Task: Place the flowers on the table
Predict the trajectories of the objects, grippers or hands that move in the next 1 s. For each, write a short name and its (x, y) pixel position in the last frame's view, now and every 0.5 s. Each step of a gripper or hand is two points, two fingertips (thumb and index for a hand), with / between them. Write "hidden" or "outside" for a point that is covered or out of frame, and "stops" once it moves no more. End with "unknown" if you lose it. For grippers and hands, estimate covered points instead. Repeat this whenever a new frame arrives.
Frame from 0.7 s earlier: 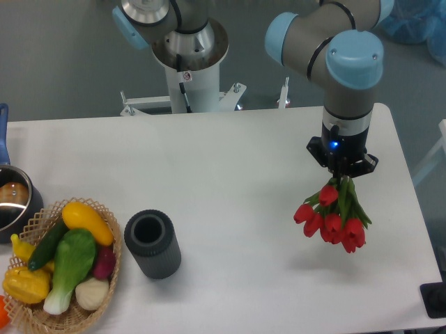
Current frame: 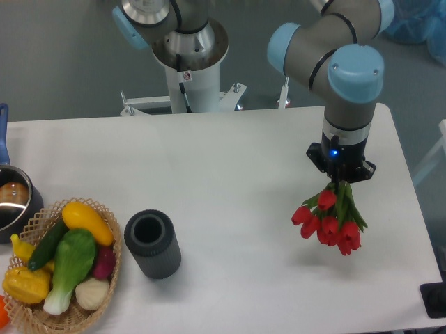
bunch of red tulips: (332, 219) (309, 230) (309, 230)
black robot gripper: (334, 184)/(344, 186) (317, 192)/(331, 198) (308, 186)/(346, 202)
human hand: outside (155, 315)/(146, 300) (169, 265)/(135, 251)

